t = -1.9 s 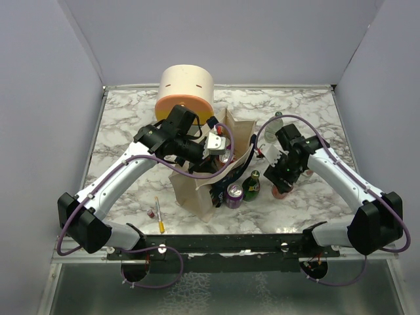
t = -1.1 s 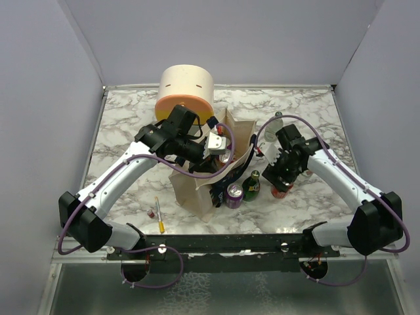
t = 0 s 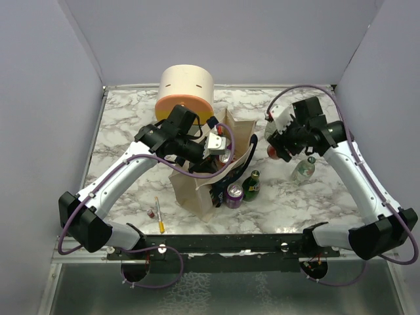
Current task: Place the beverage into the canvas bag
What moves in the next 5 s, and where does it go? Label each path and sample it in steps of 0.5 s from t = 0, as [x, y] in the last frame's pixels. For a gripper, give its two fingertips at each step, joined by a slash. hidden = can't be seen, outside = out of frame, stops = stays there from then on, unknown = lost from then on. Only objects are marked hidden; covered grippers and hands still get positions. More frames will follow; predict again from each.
red cola can: [276, 150] [268, 97] [218, 123] [213, 138] [218, 153] [212, 162] [209, 169] [208, 173] [207, 175] [205, 175] [203, 175]
robot's left gripper: [218, 171]/[218, 172] [210, 137]/[212, 145] [192, 134]/[199, 143] [192, 144]/[193, 145] [190, 142]/[190, 143] [189, 143]/[190, 143] [188, 142]/[189, 143] [186, 141]/[186, 141] stops
robot's right gripper: [279, 154]/[291, 141] [269, 102]/[283, 88] [224, 128]/[230, 111] [217, 142]/[220, 125] [220, 154]/[222, 139] [214, 161]/[215, 145] [210, 173]/[211, 158] [211, 177]/[213, 162] [210, 178]/[211, 164] [209, 180]/[209, 166] [208, 180]/[208, 165]

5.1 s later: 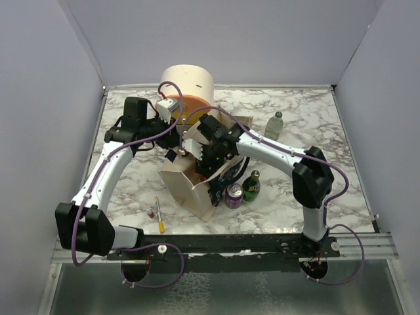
green glass bottle: [251, 186] [251, 186] [251, 186] [251, 186] [251, 186] [251, 186] [251, 186] [251, 186] [264, 171] [271, 131] [266, 108]
robot's left gripper: [184, 141]/[184, 141] [184, 140]/[184, 141] [184, 140]/[184, 140] [183, 139]/[183, 139] [185, 139]/[185, 139] [189, 140]/[189, 141] [189, 141]/[189, 142] [189, 141]/[190, 142] [190, 141]/[191, 142] [191, 136]/[195, 140] [191, 134]/[196, 138]
robot's right gripper: [208, 180]/[208, 165] [203, 177]/[204, 158] [197, 160]/[201, 139] [204, 143]/[212, 120] [240, 159]/[249, 137] [254, 188]/[261, 169] [251, 185]/[257, 170] [252, 179]/[254, 174] [263, 165]/[267, 160] [275, 112]/[281, 107] [265, 88]/[272, 82]

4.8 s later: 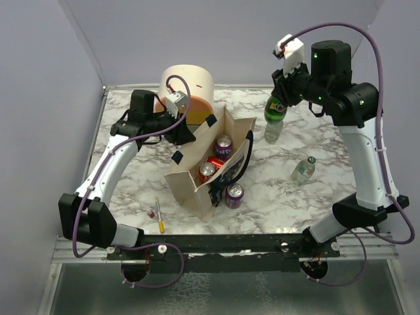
green glass bottle: [276, 106] [249, 110] [225, 125] [214, 134] [214, 141] [213, 144] [210, 146] [210, 148] [210, 148] [208, 147] [207, 146]
robot's left gripper: [192, 134]/[196, 138] [191, 134]/[196, 139] [191, 133]/[197, 139] [193, 131]/[197, 134] [195, 133]/[195, 133] [193, 132]/[193, 133] [188, 132]/[189, 132] [189, 131]/[189, 131] stops
robot's right gripper: [273, 92]/[280, 86] [245, 89]/[251, 83] [215, 113]/[219, 106] [206, 122]/[209, 115] [204, 129]/[207, 123] [202, 133]/[204, 127] [197, 135]/[200, 129] [198, 137]/[200, 130] [201, 140]/[203, 133] [200, 138]/[202, 132] [198, 134]/[200, 128]

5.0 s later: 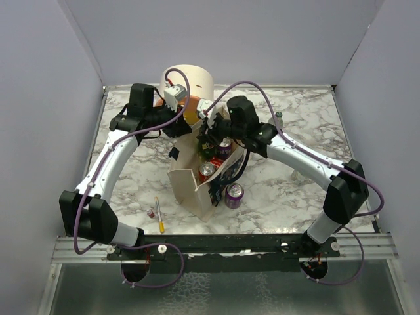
green glass bottle: [207, 146] [210, 145] [212, 146] [213, 146] [211, 145] [210, 144] [209, 141] [209, 124] [250, 96] [277, 138] [272, 169]
robot's left gripper: [192, 129]/[192, 129] [192, 128]/[192, 129] [192, 131]/[192, 131] [193, 134]/[193, 135] [193, 134]/[193, 135] [193, 134]/[193, 135] [193, 134]/[193, 134] [193, 130]/[194, 131] [189, 102]/[199, 114] [217, 136]/[221, 152] [225, 154]/[226, 164]
robot's right gripper: [198, 134]/[200, 128] [202, 134]/[205, 127] [208, 137]/[211, 131] [203, 128]/[206, 122] [202, 130]/[205, 123] [204, 135]/[206, 128] [203, 136]/[205, 130] [200, 109]/[203, 102] [246, 76]/[253, 69] [271, 124]/[277, 118] [265, 162]/[269, 156]

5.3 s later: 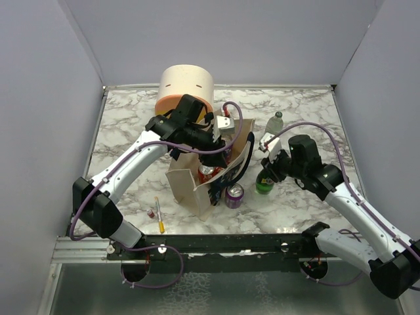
robot's left gripper: [227, 158]/[228, 166] [230, 160]/[230, 169] [231, 163]/[231, 171] [234, 166]/[233, 173] [230, 167]/[229, 174] [220, 162]/[219, 168] [208, 182]/[207, 187] [204, 188]/[204, 192] [210, 156]/[211, 164] [215, 136]/[220, 149] [215, 148]/[224, 167]
robot's right gripper: [263, 169]/[267, 164] [264, 173]/[267, 167] [257, 159]/[270, 140] [240, 139]/[254, 123] [250, 165]/[261, 148] [249, 171]/[258, 154] [245, 173]/[251, 155] [243, 172]/[248, 154] [240, 161]/[247, 143] [239, 127]/[252, 107] [254, 124]/[272, 106]

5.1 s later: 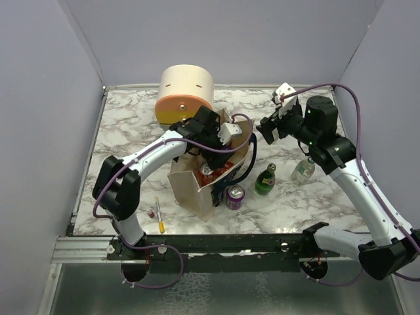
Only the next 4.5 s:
robot's left gripper: [213, 148]/[223, 166] [214, 154]/[224, 172] [216, 156]/[226, 173] [213, 155]/[225, 172] [208, 152]/[220, 170] [214, 157]/[226, 174] [216, 158]/[224, 171] [210, 160]/[212, 165] [216, 143]/[216, 143] [211, 143]/[214, 148]

